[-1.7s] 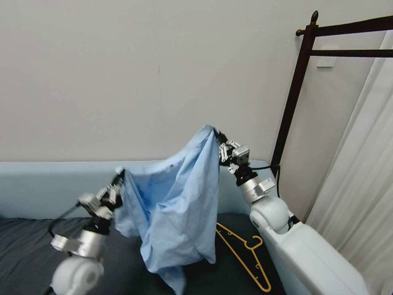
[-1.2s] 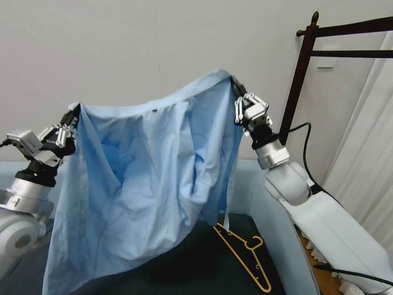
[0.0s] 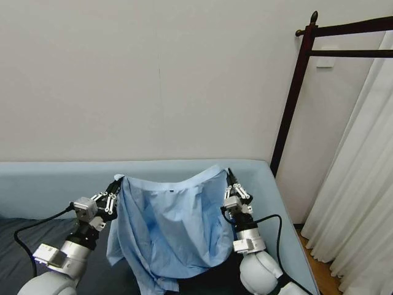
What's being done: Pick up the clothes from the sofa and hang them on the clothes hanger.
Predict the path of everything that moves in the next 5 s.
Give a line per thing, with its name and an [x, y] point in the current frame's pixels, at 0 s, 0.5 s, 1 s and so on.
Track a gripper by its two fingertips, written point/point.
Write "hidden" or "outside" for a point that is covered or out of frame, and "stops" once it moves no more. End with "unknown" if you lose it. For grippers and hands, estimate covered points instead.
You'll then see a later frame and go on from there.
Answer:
light blue shirt: [171, 227] [167, 242] [170, 249] [168, 255] [165, 258] [159, 252] [150, 247] [153, 250] stops
orange clothes hanger: hidden [245, 256] [245, 256] [245, 256] [245, 256] [245, 256] [245, 256] [245, 256] [245, 256] [245, 256] [247, 229]
robot's left gripper: [119, 179]/[120, 179] [118, 196]/[118, 196] [115, 201]/[115, 201] [116, 216]/[117, 216] [109, 212]/[109, 212] [89, 198]/[89, 198] [80, 186]/[80, 186] [88, 191]/[88, 191] [91, 193]/[91, 193] stops
robot's right gripper: [230, 170]/[230, 170] [221, 192]/[221, 192] [223, 200]/[222, 200] [255, 234]/[243, 236] [268, 250]/[249, 253] [277, 249]/[257, 251] [281, 252]/[261, 253] [279, 260]/[260, 265] [275, 270]/[261, 274] [269, 275]/[265, 276] [270, 256]/[269, 256]

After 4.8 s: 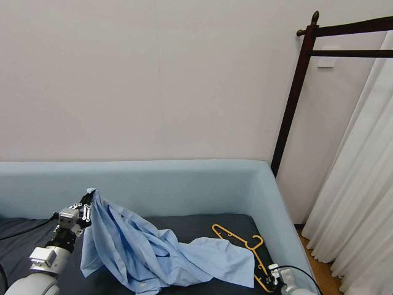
light blue shirt: [154, 250] [155, 251] [155, 250] [158, 252] [166, 255] [171, 254] [173, 254] [167, 252] [171, 256] [154, 246] [161, 237]
orange clothes hanger: [246, 256] [248, 189] [198, 234] [182, 226] [167, 224] [177, 218] [192, 215] [174, 218] [173, 221] [163, 208] [180, 201]
robot's left gripper: [91, 192]/[92, 192] [97, 192]/[97, 192] [101, 188]/[101, 188] [116, 193]/[116, 193] [137, 202]/[137, 202] [132, 199]/[132, 199] [141, 205]/[141, 205] [154, 214]/[154, 214] [154, 209]/[154, 209] [168, 226]/[168, 226] [163, 226]/[163, 227]
robot's right gripper: [268, 275]/[267, 276] [271, 214]/[270, 214] [242, 241]/[241, 242] [228, 235]/[227, 236] [213, 229]/[213, 230] [221, 223]/[221, 224] [230, 224]/[229, 224] [214, 222]/[213, 223] [215, 221]/[215, 222] [210, 213]/[209, 214] [220, 213]/[219, 214]

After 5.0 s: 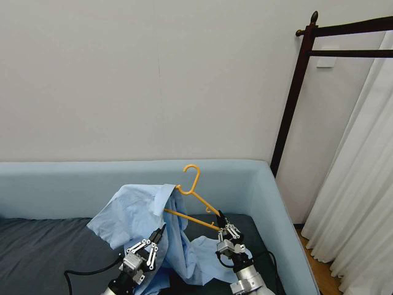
light blue shirt: [161, 237] [162, 237] [163, 237] [165, 237] [167, 237] [154, 246] [152, 248] [153, 251] [154, 252] [154, 251] [150, 253]
orange clothes hanger: [180, 201] [183, 197] [186, 194] [189, 191] [187, 191] [165, 198] [163, 202] [162, 204] [163, 205] [158, 198] [149, 197]
robot's left gripper: [163, 226]/[163, 227] [165, 233]/[165, 233] [158, 231]/[158, 231] [151, 231]/[152, 232] [136, 212]/[150, 227] [131, 184]/[146, 207] [131, 194]/[133, 217] [136, 207]/[137, 217] [139, 213]/[139, 215] [136, 206]/[136, 208] [128, 207]/[128, 208]
robot's right gripper: [220, 213]/[219, 214] [228, 202]/[227, 203] [230, 201]/[229, 202] [233, 199]/[232, 200] [231, 197]/[230, 197] [221, 201]/[220, 202] [209, 202]/[208, 203] [210, 200]/[209, 201] [209, 197]/[208, 198] [210, 195]/[201, 201] [210, 227]/[197, 242]

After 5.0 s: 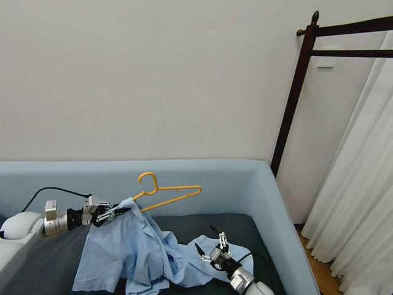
light blue shirt: [150, 253] [154, 261] [155, 262] [156, 263] [157, 264] [157, 264] [158, 263] [158, 262] [154, 256] [155, 251] [161, 247]
orange clothes hanger: [149, 197] [146, 211] [148, 213] [150, 215] [151, 217] [153, 218] [154, 219] [154, 219] [155, 226] [156, 231] [157, 231]
robot's left gripper: [128, 207]/[128, 208] [124, 221]/[125, 222] [127, 226]/[128, 228] [129, 225]/[130, 226] [130, 226]/[131, 228] [131, 227]/[131, 228] [133, 227]/[133, 229] [133, 228]/[133, 229] [133, 231]/[134, 232] [134, 234]/[133, 236] [133, 236]/[132, 238]
robot's right gripper: [210, 227]/[197, 242] [202, 238]/[189, 253] [195, 250]/[185, 267] [194, 254]/[191, 260] [192, 251]/[187, 259] [193, 253]/[187, 261] [190, 255]/[190, 255] [195, 248]/[195, 248] [209, 235]/[209, 235] [227, 204]/[227, 204] [239, 191]/[239, 191]

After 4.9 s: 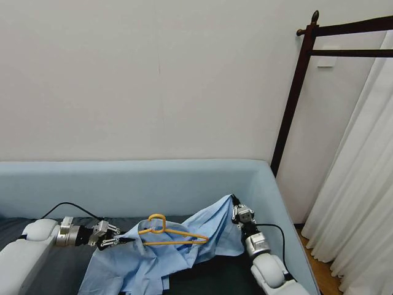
light blue shirt: [160, 248] [164, 240] [168, 236] [172, 236] [171, 226] [167, 200] [161, 210] [160, 219] stops
orange clothes hanger: [157, 234] [156, 218] [157, 215] [164, 205] [169, 178] [168, 147] [170, 170] [172, 182] [171, 181] [172, 179] [169, 178]
robot's left gripper: [133, 237]/[133, 239] [134, 223]/[134, 225] [133, 223]/[133, 225] [142, 215]/[143, 216] [149, 189]/[150, 191] [143, 144]/[144, 145] [147, 186]/[147, 187] [148, 192]/[148, 193] [147, 191]/[147, 192] [148, 189]/[149, 190] [145, 185]/[146, 186]
robot's right gripper: [234, 196]/[234, 196] [248, 180]/[248, 180] [255, 173]/[255, 173] [244, 176]/[244, 176] [225, 227]/[218, 234] [238, 216]/[220, 231] [230, 178]/[206, 185] [200, 181]/[177, 190] [195, 185]/[184, 189] [188, 188]/[188, 188] [173, 201]/[173, 201]

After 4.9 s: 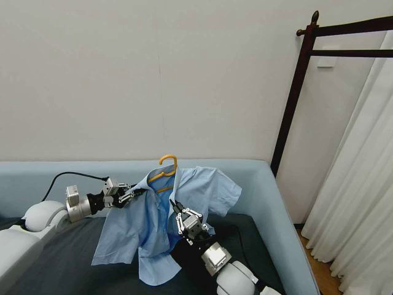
light blue shirt: [160, 217] [156, 213] [149, 208] [153, 215] [161, 223] [164, 226] [165, 225] [182, 203] [197, 176] [205, 169] [201, 168]
orange clothes hanger: [171, 180] [162, 171] [151, 163] [159, 176] [172, 189] [176, 192] [176, 190] [187, 157] [193, 118] [197, 110] [195, 109]
robot's left gripper: [145, 186]/[146, 187] [144, 180]/[144, 181] [123, 171]/[123, 173] [131, 180]/[130, 181] [148, 190]/[148, 192] [151, 189]/[151, 191] [150, 189]/[150, 190] [124, 145]/[128, 156] [130, 141]/[148, 153] [157, 141]/[177, 148] [174, 134]/[185, 137]
robot's right gripper: [173, 200]/[173, 200] [177, 202]/[174, 205] [208, 173]/[192, 184] [224, 165]/[212, 185] [221, 178]/[217, 199] [215, 195]/[214, 206] [217, 201]/[217, 203] [230, 165]/[230, 166] [233, 127]/[232, 128] [235, 126]/[233, 127] [232, 124]/[230, 125]

